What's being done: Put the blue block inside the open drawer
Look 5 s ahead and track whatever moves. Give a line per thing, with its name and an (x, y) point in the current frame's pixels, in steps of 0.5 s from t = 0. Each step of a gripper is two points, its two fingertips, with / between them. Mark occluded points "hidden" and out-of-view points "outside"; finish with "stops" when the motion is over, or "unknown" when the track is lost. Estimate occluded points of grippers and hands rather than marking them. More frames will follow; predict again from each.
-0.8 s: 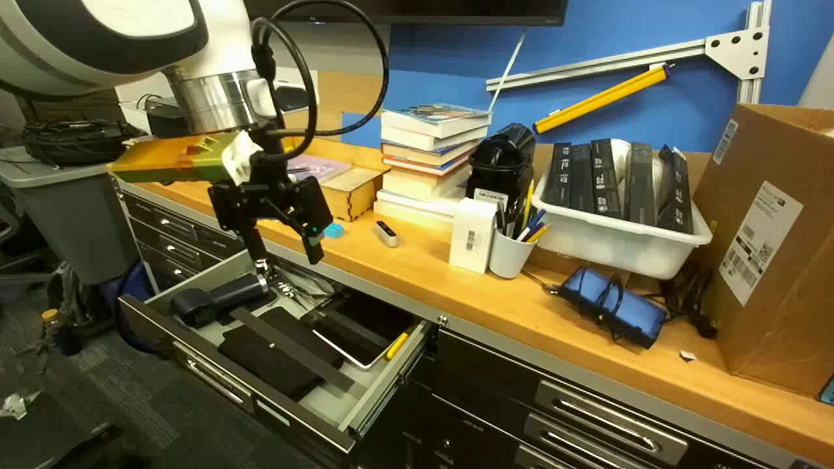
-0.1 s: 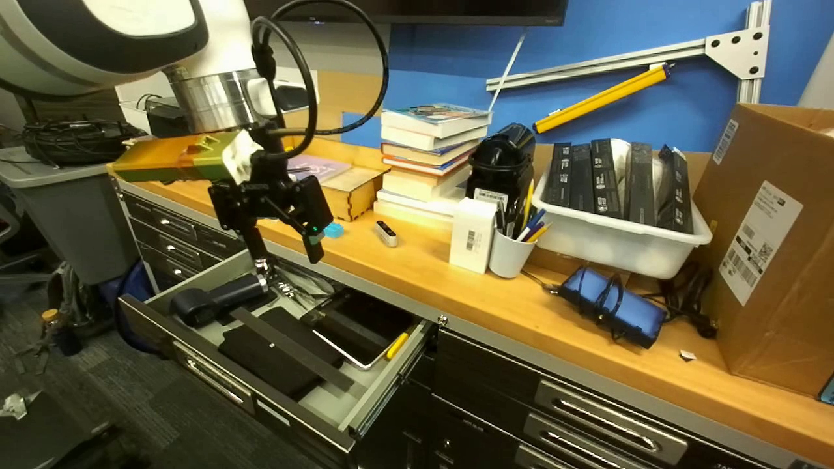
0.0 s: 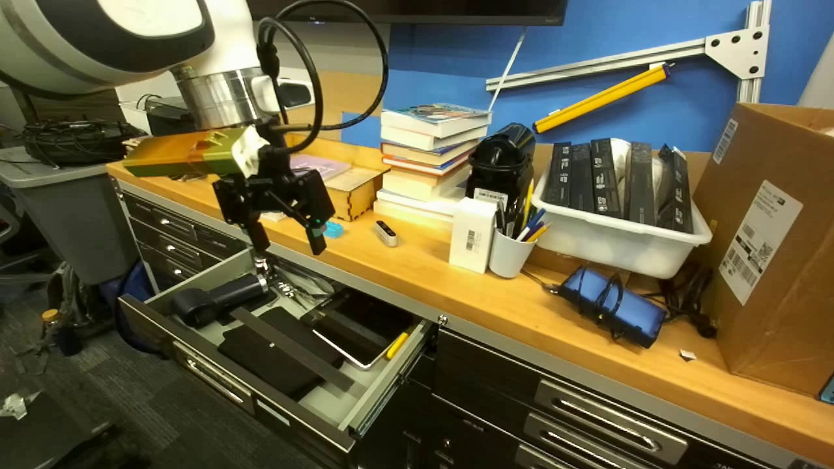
blue block: (328, 228) (328, 228) (328, 228) (328, 228) (326, 228) (320, 231) (306, 257) (295, 320) stops
gripper: (320, 252)/(267, 251) (332, 201)/(288, 205) (335, 213)/(298, 215) (339, 234)/(305, 232) (345, 229)/(316, 226) (339, 232)/(316, 230) (328, 258)/(301, 256) (311, 309)/(278, 304) (311, 325)/(272, 317) (288, 395)/(245, 377) (288, 416)/(248, 393)

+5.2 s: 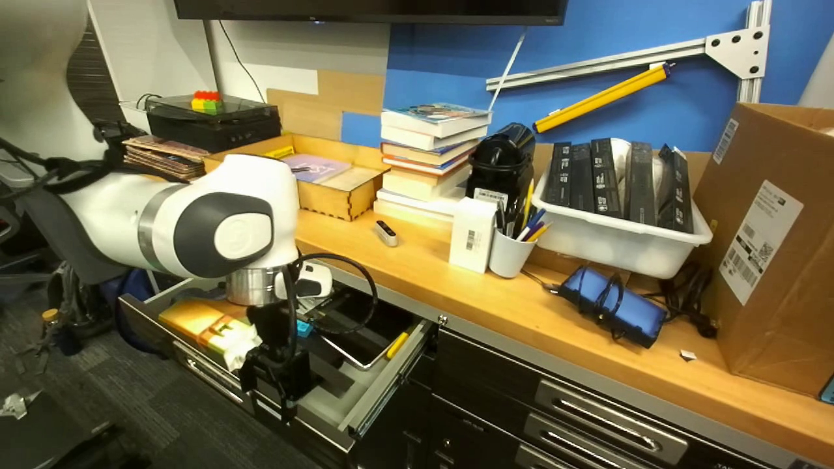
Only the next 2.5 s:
blue block: (294, 324) (292, 327) (302, 319) (312, 311) (335, 289) hidden
black drawer with metal handle: (276, 348) (274, 350) (283, 344) (293, 337) (318, 322) (337, 311)
gripper: (289, 416)/(250, 394) (275, 427)/(234, 402) (279, 425)/(237, 400) (297, 397)/(261, 379) (327, 344)/(292, 337) (351, 299)/(321, 296)

